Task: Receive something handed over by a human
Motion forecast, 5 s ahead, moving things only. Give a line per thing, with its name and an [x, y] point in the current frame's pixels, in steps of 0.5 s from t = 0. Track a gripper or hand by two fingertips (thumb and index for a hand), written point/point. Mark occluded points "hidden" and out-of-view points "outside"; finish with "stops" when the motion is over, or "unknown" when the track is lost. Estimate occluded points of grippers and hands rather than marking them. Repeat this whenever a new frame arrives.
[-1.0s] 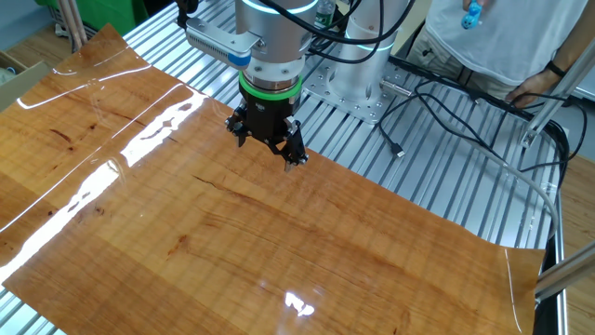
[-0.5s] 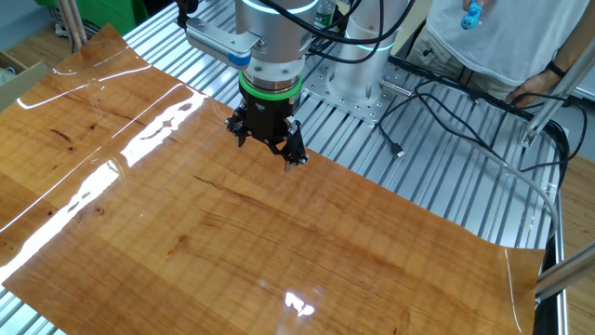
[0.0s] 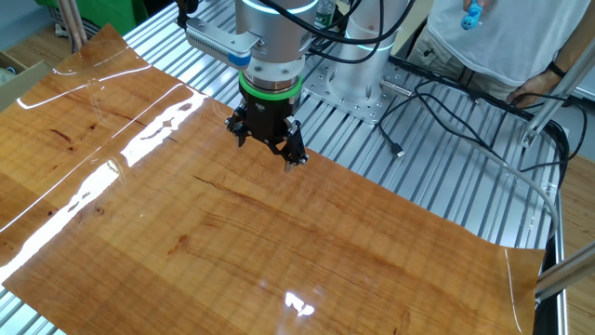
blue toy: [472, 15] [473, 15] [474, 15] [475, 18] [475, 25] [464, 38] [422, 64] [351, 111] [306, 128] stops
human hand on the left: [481, 4]/[466, 10] [482, 5]/[467, 10] [483, 6]/[468, 12] [483, 9]/[469, 13] [481, 15]/[468, 20] [469, 28]/[457, 34] [430, 54]/[424, 60] [361, 100]/[372, 107] [322, 109]/[329, 121] stops
gripper: [288, 168]/[243, 144] [288, 167]/[246, 146] [279, 163]/[258, 153] [279, 164]/[261, 155] [280, 164]/[262, 154] [282, 163]/[264, 153] [283, 161]/[266, 152] [290, 154]/[273, 145] [308, 149]/[281, 133] [306, 147]/[284, 135] [304, 147]/[286, 137]

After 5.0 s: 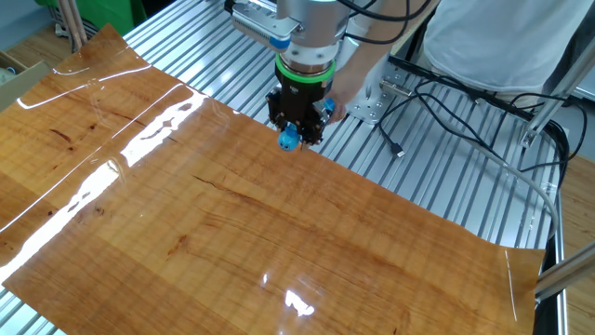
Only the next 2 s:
blue toy: [306, 126] [303, 127] [298, 140] [284, 155] [269, 165]
human hand on the left: [323, 106]/[329, 122] [473, 55]/[489, 63] outside outside outside
gripper: [304, 147]/[286, 137] [301, 149]/[283, 138] [296, 162]/[278, 152] [283, 177]/[264, 167] [268, 189]/[249, 179]

